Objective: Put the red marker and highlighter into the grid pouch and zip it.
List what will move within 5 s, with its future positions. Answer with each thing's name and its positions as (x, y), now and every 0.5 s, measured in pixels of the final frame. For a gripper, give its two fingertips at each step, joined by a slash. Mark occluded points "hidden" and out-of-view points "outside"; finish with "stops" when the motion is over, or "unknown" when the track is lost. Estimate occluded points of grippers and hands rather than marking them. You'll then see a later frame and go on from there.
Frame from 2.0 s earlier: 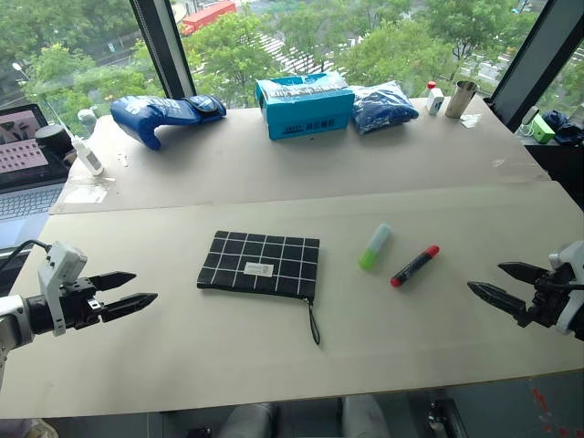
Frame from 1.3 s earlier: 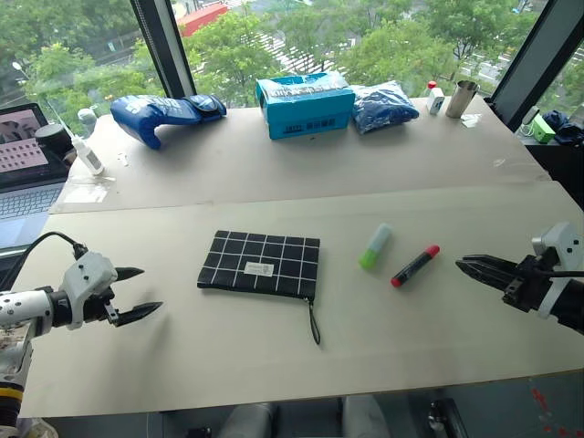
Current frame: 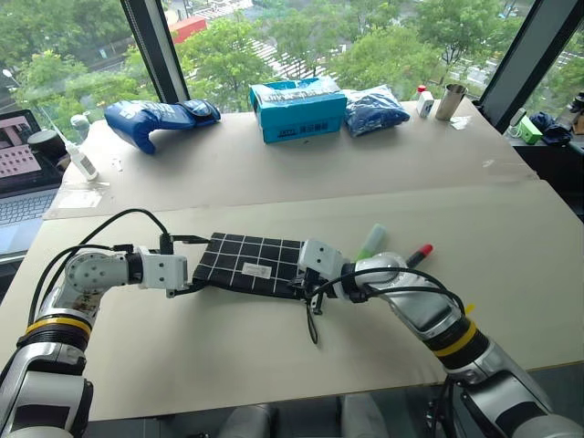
black grid pouch: (257, 266) (258, 266) (255, 249) (249, 226) (253, 222) (257, 218) (258, 216) (260, 218) (257, 219) (249, 208) (251, 201)
left gripper: (211, 241)/(208, 283) (220, 265)/(219, 270) (218, 261)/(218, 266) (216, 247)/(218, 251) (222, 243)/(224, 247) (228, 240)/(230, 244) (232, 238)/(233, 243) stops
right gripper: (289, 282)/(287, 285) (291, 282)/(288, 285) (343, 208)/(328, 218) (356, 191)/(338, 203) (337, 205)/(324, 214) (318, 220)/(310, 226) (307, 225)/(304, 228) (287, 232)/(285, 235) (270, 240)/(268, 242) (249, 234)/(248, 237) (246, 241)/(244, 244)

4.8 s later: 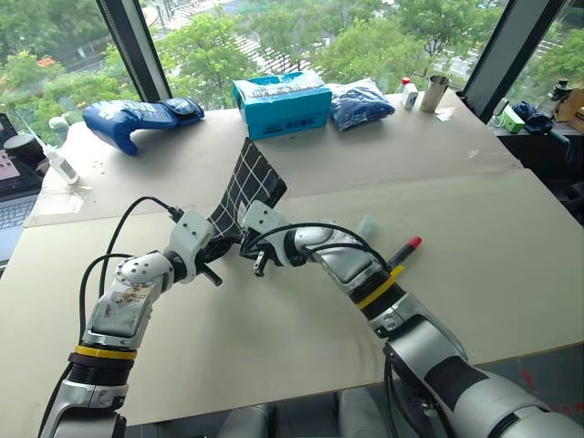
black grid pouch: (246, 195) (258, 209) (261, 211) (265, 222) (271, 232) (278, 234) (284, 231) (292, 228) (298, 224) (299, 224) (294, 225)
left gripper: (233, 236)/(235, 241) (233, 235)/(235, 240) (236, 234)/(238, 238) (230, 244)/(231, 249) (233, 254)/(235, 259) (242, 256)/(244, 261) (249, 254)/(250, 259) (256, 252)/(258, 257) (263, 248)/(265, 253) (263, 248)/(265, 253) (256, 250)/(258, 255)
right gripper: (242, 248)/(240, 252) (253, 229)/(251, 232) (245, 232)/(236, 243) (335, 216)/(322, 232) (416, 207)/(407, 217) (427, 214)/(422, 218) (420, 221)/(414, 225) (425, 231)/(418, 237) (425, 243)/(416, 250) (412, 248)/(401, 258) (404, 255)/(394, 261)

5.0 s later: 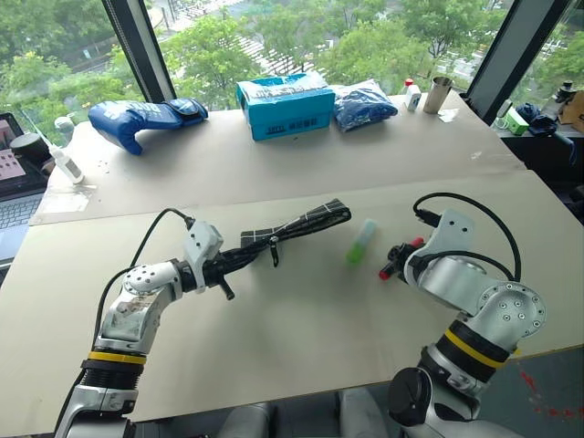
black grid pouch: (294, 225) (284, 222) (280, 219) (280, 218) (282, 218) (281, 219) (277, 220) (273, 216) (274, 215) (279, 216) (283, 218)
red and black marker: (402, 258) (402, 263) (449, 217) (398, 209) (343, 214) (331, 211) (312, 217) hidden hidden hidden (296, 222)
left gripper: (256, 250)/(258, 255) (250, 248)/(251, 252) (246, 245)/(248, 249) (245, 243)/(247, 248) (246, 243)/(248, 247) (247, 243)/(249, 247) (249, 243)/(251, 248) (250, 244)/(252, 248) (251, 241)/(253, 246) (251, 237)/(253, 241) (251, 233)/(252, 238)
right gripper: (404, 255)/(394, 261) (406, 261)/(396, 264) (453, 219)/(444, 222) (402, 206)/(397, 216) (347, 205)/(348, 219) (335, 202)/(337, 216) (315, 208)/(317, 221) (293, 212)/(295, 224) (303, 175)/(300, 210) (337, 180)/(320, 214) (371, 214)/(343, 233)

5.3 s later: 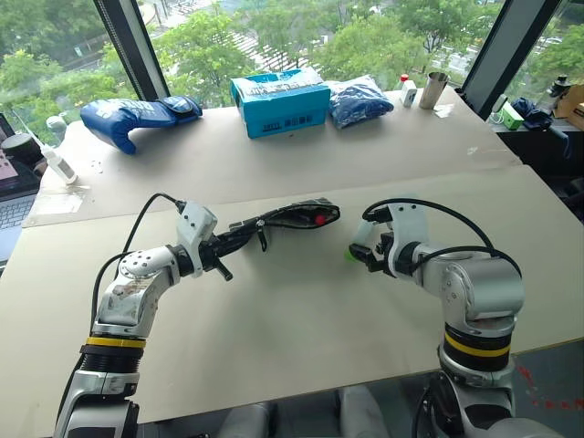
green highlighter: (359, 239) (366, 225) (375, 207) (372, 198) (318, 224) (323, 230) (324, 233) (323, 233) (311, 222) (301, 219) (302, 218)
right gripper: (380, 235)/(349, 247) (382, 223)/(359, 232) (385, 209)/(368, 215) (377, 201)/(366, 208) (328, 215)/(318, 237) (332, 222)/(323, 242) (334, 226)/(324, 244) (331, 225)/(322, 242) (310, 210)/(306, 228) (292, 205)/(291, 225) (287, 203)/(284, 226)

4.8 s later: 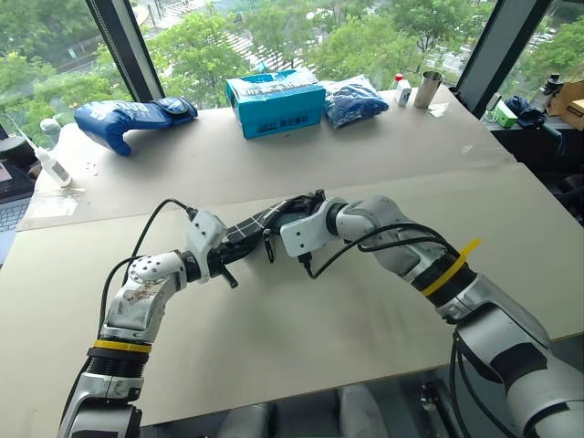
black grid pouch: (277, 218) (279, 215) (285, 217) (285, 216) (283, 212) (284, 213) (285, 217) (286, 220) (295, 239) (309, 245) (307, 246)
green highlighter: (302, 219) (301, 217) (300, 216) hidden (297, 204) (300, 209) hidden hidden hidden hidden hidden
left gripper: (255, 239)/(257, 244) (260, 235)/(262, 240) (255, 229)/(257, 234) (253, 227)/(255, 232) (253, 228)/(255, 232) (252, 228)/(254, 233) (253, 230)/(254, 235) (252, 231)/(254, 235) (261, 254)/(262, 259) (276, 249)/(284, 265) (219, 252)/(235, 266)
right gripper: (288, 204)/(290, 227) (285, 200)/(274, 225) (328, 198)/(315, 234) (302, 229)/(279, 253) (267, 230)/(252, 246) (260, 229)/(255, 235) (333, 222)/(330, 227) (355, 222)/(341, 233) (397, 239)/(383, 258) (390, 246)/(377, 266) (401, 247)/(386, 267)

